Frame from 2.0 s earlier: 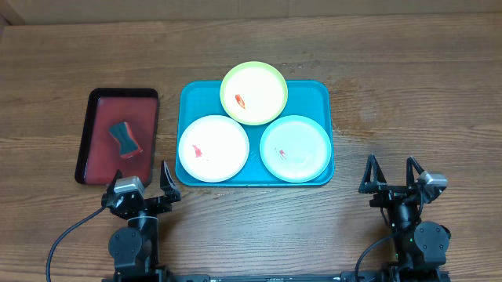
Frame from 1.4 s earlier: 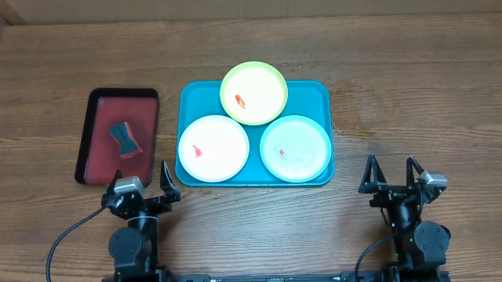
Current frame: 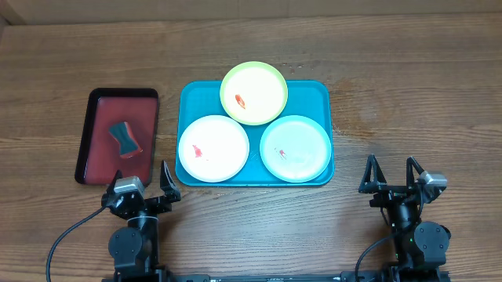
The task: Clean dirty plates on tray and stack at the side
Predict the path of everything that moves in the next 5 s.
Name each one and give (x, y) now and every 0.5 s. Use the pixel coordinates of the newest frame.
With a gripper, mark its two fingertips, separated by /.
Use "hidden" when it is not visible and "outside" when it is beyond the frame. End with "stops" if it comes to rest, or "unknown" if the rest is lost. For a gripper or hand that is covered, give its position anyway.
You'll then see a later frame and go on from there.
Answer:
robot's left gripper: (121, 171)/(162, 163) (125, 171)/(164, 162) (129, 154)/(153, 155) (112, 152)/(146, 136) (121, 124)/(160, 105) (100, 106)/(138, 89) (88, 130)/(121, 109) (113, 141)/(138, 126) (123, 131)/(125, 130) (107, 160)/(139, 142) (118, 159)/(131, 152)

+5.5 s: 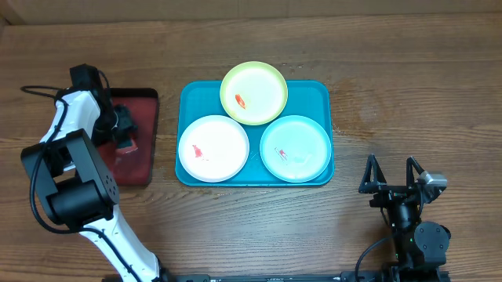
green and orange sponge: (123, 138) (121, 138) (121, 137) (121, 137) (122, 137) (121, 136) (107, 113) (107, 114) (110, 123) (110, 124) (157, 124)
robot's left gripper: (111, 139)/(129, 131) (99, 139)/(132, 126) (119, 129)/(119, 129) (107, 153)/(138, 141) (109, 152)/(133, 143) (116, 141)/(127, 137) (110, 121)/(110, 121) (121, 125)/(121, 125) (89, 109)/(89, 109) (120, 140)/(120, 140) (149, 114)/(150, 114)

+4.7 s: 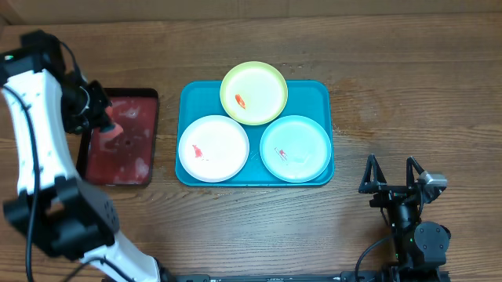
green and orange sponge: (109, 122) (189, 125) (200, 134) (211, 142) (220, 150) stops
robot's left gripper: (110, 121)/(110, 120) (192, 128)/(193, 128) (215, 143)/(216, 143) (212, 148)/(220, 144) (149, 121)/(183, 98) (143, 130)/(178, 106) (142, 130)/(178, 107) (142, 130)/(178, 107) (142, 130)/(178, 107) (144, 133)/(180, 111) (162, 141)/(192, 125)
robot's right gripper: (371, 156)/(408, 158) (371, 156)/(408, 158) (371, 156)/(408, 158) (371, 156)/(408, 158) (371, 156)/(408, 158) (371, 153)/(404, 150) (389, 142)/(431, 131) (307, 85)/(334, 81) (236, 104)/(267, 98) (242, 127)/(255, 124) (236, 142)/(249, 137)

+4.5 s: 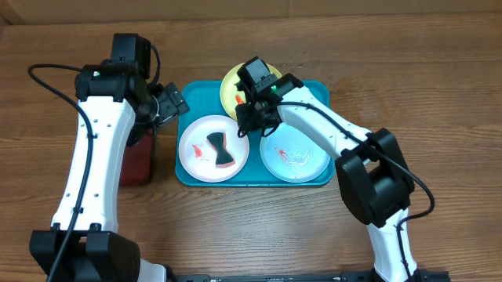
green and orange sponge: (220, 150) (220, 150) (220, 151) (220, 151) (218, 154) (217, 158) (199, 149) (208, 138) (200, 137) (198, 131) (205, 138)
robot's left gripper: (144, 133)/(180, 111) (162, 141)/(192, 125) (188, 145)/(211, 135) (203, 142)/(219, 134) (212, 151)/(222, 145) (212, 152)/(213, 152) (186, 142)/(186, 142) (208, 132)/(209, 132) (185, 142)/(185, 141) (203, 113)/(203, 113) (213, 145)/(213, 145)
robot's right gripper: (242, 127)/(255, 124) (236, 142)/(249, 137) (246, 144)/(249, 143) (247, 143)/(249, 143) (248, 143)/(250, 142) (250, 141)/(252, 141) stops

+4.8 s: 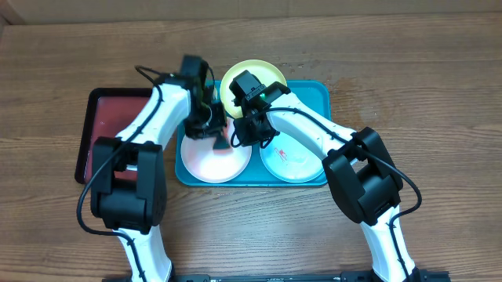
green and orange sponge: (221, 139) (182, 135) (143, 130) (118, 128) stops
white plate: (216, 150) (212, 140) (209, 130) (206, 108) (207, 96) (230, 109) (312, 102) (361, 99) (368, 101) stops
robot's left gripper: (220, 135)/(220, 135) (185, 153)/(185, 153) (152, 115)/(153, 115) (111, 121)/(111, 121) stops
robot's right gripper: (251, 140)/(252, 139) (250, 140)/(250, 139) (247, 135)/(247, 135) (240, 94)/(240, 94) (231, 84)/(231, 84) (251, 101)/(251, 101) (365, 96)/(365, 96) (402, 108)/(402, 108) (377, 95)/(390, 101) (282, 79)/(308, 72) (273, 85)/(293, 78)

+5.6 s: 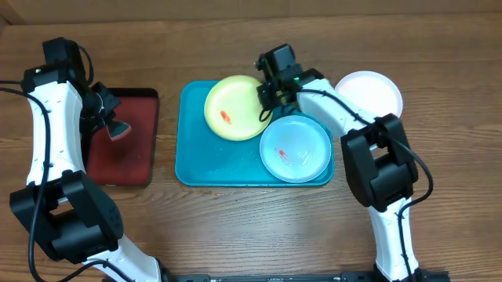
green and orange sponge: (118, 128) (118, 128) (122, 127) (148, 122) (148, 129) (136, 143) (128, 143) (160, 127) (196, 117) (218, 125) (206, 128)
yellow-green plate: (238, 108) (220, 125) (220, 125) (220, 129) (221, 129) (220, 128) (219, 126) stops
robot's left gripper: (109, 120)/(109, 120) (109, 120)/(109, 120) (114, 119)/(114, 119) (143, 113)/(143, 113) (148, 120)/(149, 120) (125, 137)/(125, 137) (122, 139)/(122, 138) (143, 110)/(144, 110) (200, 110)/(200, 110) (217, 116)/(217, 116) (194, 121)/(194, 121)
robot's right gripper: (268, 97)/(268, 97) (242, 103)/(251, 97) (244, 108)/(250, 103) (253, 120)/(253, 120) (256, 125)/(256, 125) (255, 123)/(255, 123) (254, 122)/(254, 122) (253, 120)/(253, 120) (252, 124)/(257, 123) (251, 118)/(251, 118) (251, 119)/(251, 119)

